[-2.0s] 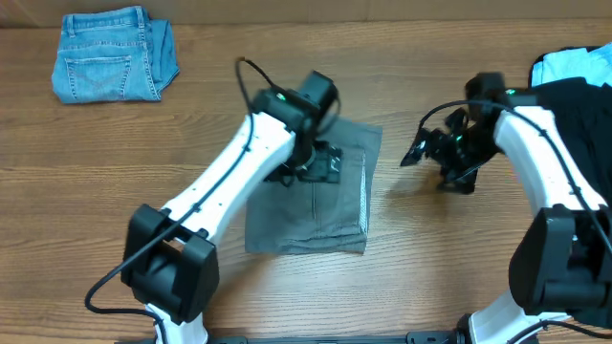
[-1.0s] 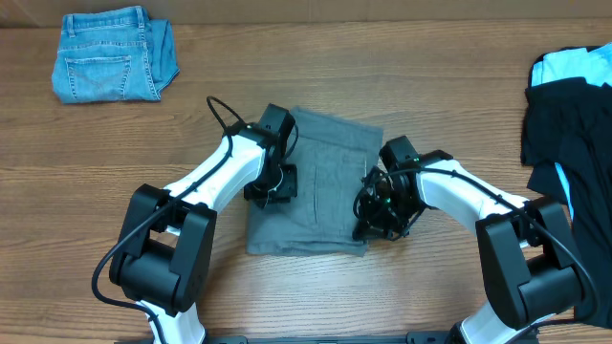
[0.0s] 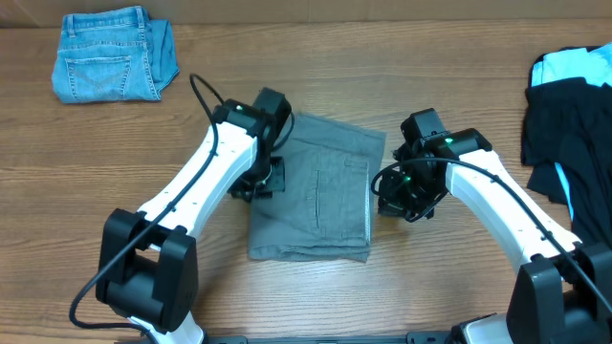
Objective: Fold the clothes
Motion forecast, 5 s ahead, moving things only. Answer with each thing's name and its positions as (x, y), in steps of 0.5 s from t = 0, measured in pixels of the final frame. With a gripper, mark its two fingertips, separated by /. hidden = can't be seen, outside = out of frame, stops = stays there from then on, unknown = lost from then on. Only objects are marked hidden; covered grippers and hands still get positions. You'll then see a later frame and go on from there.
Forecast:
folded grey shorts: (314, 188) (312, 194) (308, 199) (308, 199) (308, 199) (308, 199) (308, 199) (286, 172) (258, 138) (224, 110) (189, 85)
robot's left gripper: (259, 199)/(261, 199) (258, 253)/(260, 253) (251, 255)/(254, 254) (223, 199)/(270, 196) (220, 200)/(263, 193) (232, 210)/(273, 203) (251, 203)/(282, 196) (264, 201)/(266, 200) (219, 129)/(220, 129) (168, 87)/(168, 87) (136, 54)/(136, 54)
robot's right gripper: (380, 212)/(381, 212) (361, 234)/(361, 234) (371, 239)/(372, 240) (350, 207)/(392, 218) (353, 205)/(395, 216) (353, 203)/(395, 214) (353, 203)/(396, 214) (355, 207)/(398, 217) (356, 207)/(400, 217) (359, 213)/(403, 223) (360, 214)/(404, 224)

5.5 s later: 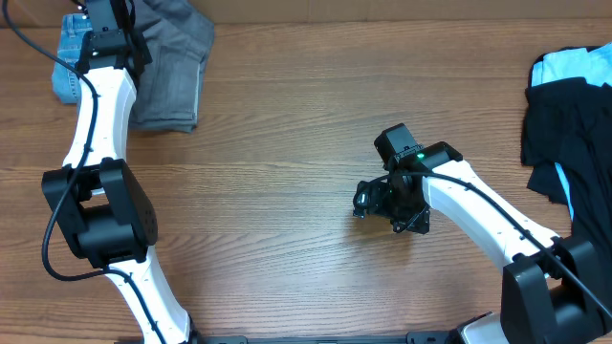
folded grey shorts: (153, 59) (138, 61) (123, 63) (116, 69) stops
robot's left gripper: (115, 49)/(115, 49) (89, 55)/(89, 54) (68, 53)/(71, 50) (43, 78)/(76, 53) (66, 58)/(69, 57) (68, 76)/(69, 76) (66, 99)/(82, 90) (53, 35)/(106, 16) (129, 62)/(191, 51) (164, 145)/(226, 144) (175, 217)/(231, 217)
robot's right gripper: (358, 215)/(402, 226) (359, 218)/(403, 229) (362, 223)/(407, 234) (365, 230)/(410, 241) (365, 230)/(410, 241) (365, 230)/(410, 241) (365, 230)/(411, 241) (366, 229)/(411, 240) (388, 201)/(442, 213) (439, 261)/(491, 261) (450, 233)/(501, 236)

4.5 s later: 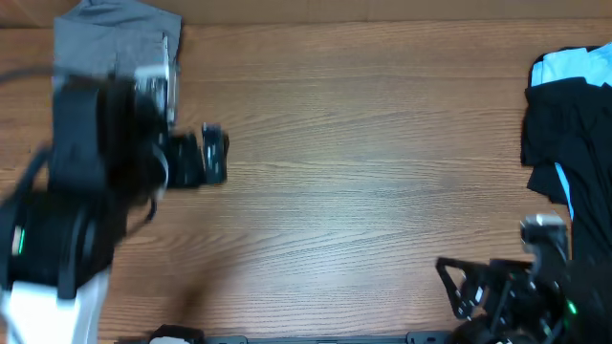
robot's left gripper: (164, 145)/(226, 144) (175, 217)/(231, 217) (183, 216)/(237, 215) (188, 214)/(241, 211) (195, 213)/(246, 209) (200, 215)/(249, 210) (202, 216)/(251, 211) (202, 216)/(251, 211) (202, 216)/(251, 211) (202, 188)/(250, 189) (176, 198)/(225, 197)
robot's right gripper: (439, 261)/(491, 261) (450, 233)/(501, 236) (451, 234)/(503, 238) (465, 230)/(517, 242) (493, 204)/(537, 224) (459, 182)/(495, 189) (452, 187)/(494, 193) (448, 190)/(493, 195) stops

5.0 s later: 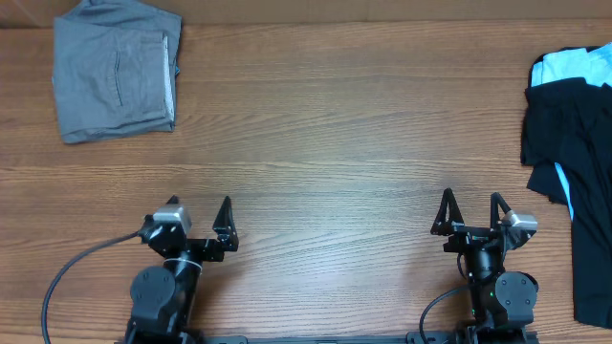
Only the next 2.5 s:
robot's left gripper: (178, 198)/(227, 198) (158, 202)/(206, 196) stops

